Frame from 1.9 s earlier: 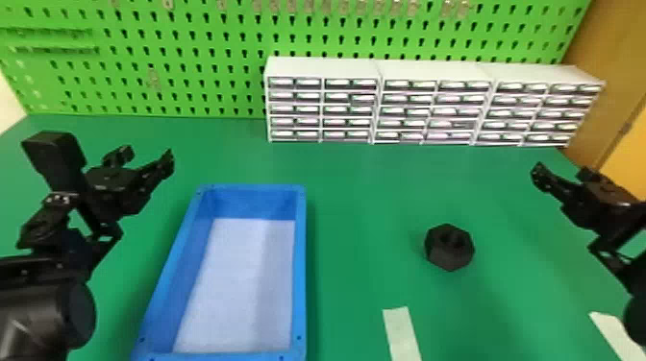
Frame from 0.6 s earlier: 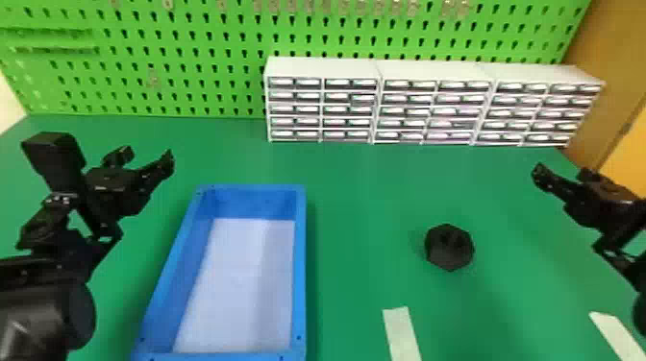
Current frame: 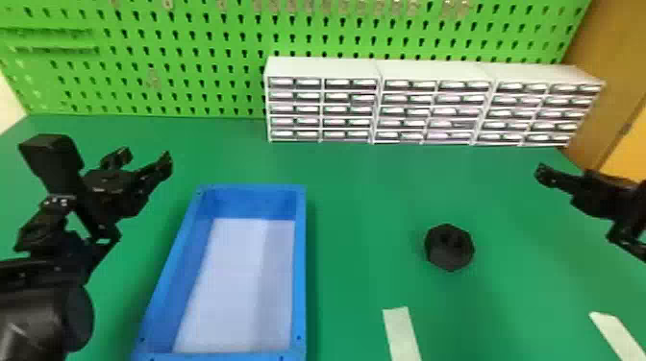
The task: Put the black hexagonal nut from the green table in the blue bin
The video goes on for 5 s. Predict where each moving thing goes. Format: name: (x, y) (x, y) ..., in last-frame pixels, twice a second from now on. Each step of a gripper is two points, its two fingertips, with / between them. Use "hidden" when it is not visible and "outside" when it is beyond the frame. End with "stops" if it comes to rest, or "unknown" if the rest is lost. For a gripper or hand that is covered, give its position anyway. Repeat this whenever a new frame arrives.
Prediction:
robot's right gripper: (538, 167)/(581, 172) (530, 171)/(572, 177) (516, 178)/(560, 183) (503, 193)/(549, 196) (480, 205)/(522, 208) (460, 211)/(500, 212) (450, 221)/(490, 221) (456, 229)/(496, 230) (459, 237)/(500, 238) stops

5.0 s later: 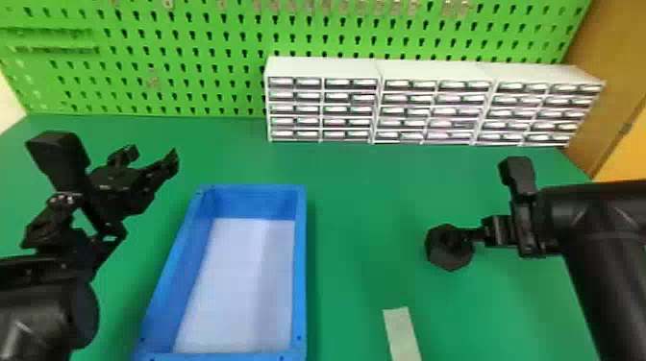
black hexagonal nut: (449, 247) (449, 247) (450, 250) (451, 253) (451, 254) (455, 251) (458, 249) (459, 249) (461, 244) (477, 212) (485, 155)
robot's right gripper: (458, 239)/(497, 239) (456, 242)/(494, 243) (455, 246)/(493, 246) (455, 251)/(493, 251) (455, 252)/(493, 252) (461, 254)/(482, 254) (466, 254)/(477, 254) (465, 253)/(476, 252) (468, 246)/(479, 245) (485, 211)/(495, 210) (503, 152)/(513, 152)

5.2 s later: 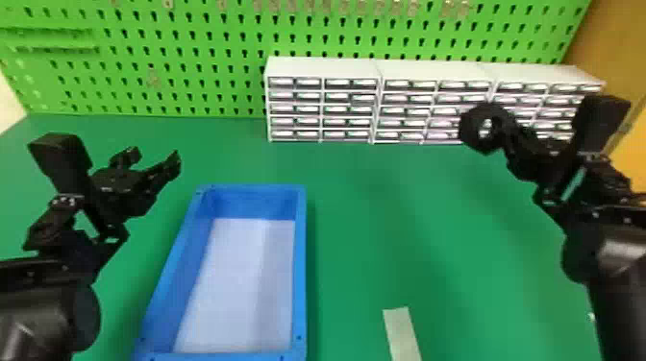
black hexagonal nut: (484, 128) (409, 130) (334, 132) (271, 162) (242, 195) (249, 237) (224, 247) stops
robot's left gripper: (138, 148)/(175, 151) (136, 148)/(173, 151) (134, 148)/(171, 152) (132, 149)/(170, 152) (134, 148)/(171, 151) (134, 147)/(172, 151) (135, 147)/(172, 151) (134, 147)/(171, 150) (126, 149)/(164, 151) (118, 151)/(156, 152) (118, 151)/(156, 153)
robot's right gripper: (498, 124)/(508, 124) (440, 85)/(449, 86) (344, 105)/(352, 104) (282, 154)/(290, 151) (253, 185)/(261, 181) (249, 192)/(267, 183) (254, 195)/(288, 178) (276, 182)/(310, 169) (344, 158)/(378, 152) (426, 151)/(462, 153) (497, 171)/(536, 179)

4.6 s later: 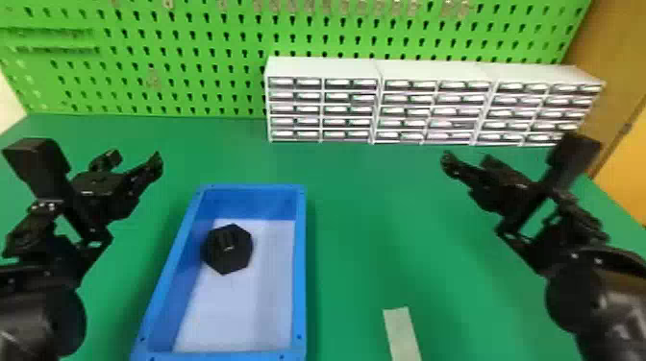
robot's right gripper: (444, 152)/(480, 156) (508, 177)/(548, 186) (555, 195)/(599, 206) (562, 191)/(608, 203) (555, 185)/(600, 194) (551, 186)/(595, 194) (548, 186)/(592, 196) (549, 188)/(592, 197) (546, 187)/(588, 197) stops

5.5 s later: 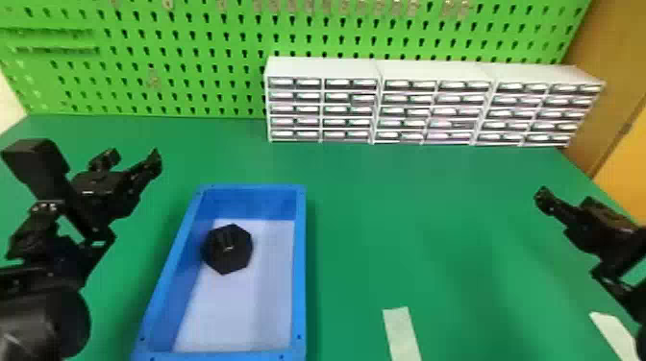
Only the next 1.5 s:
robot's right gripper: (540, 188)/(582, 197) (518, 191)/(556, 198) (509, 195)/(546, 201) (508, 196)/(544, 202)

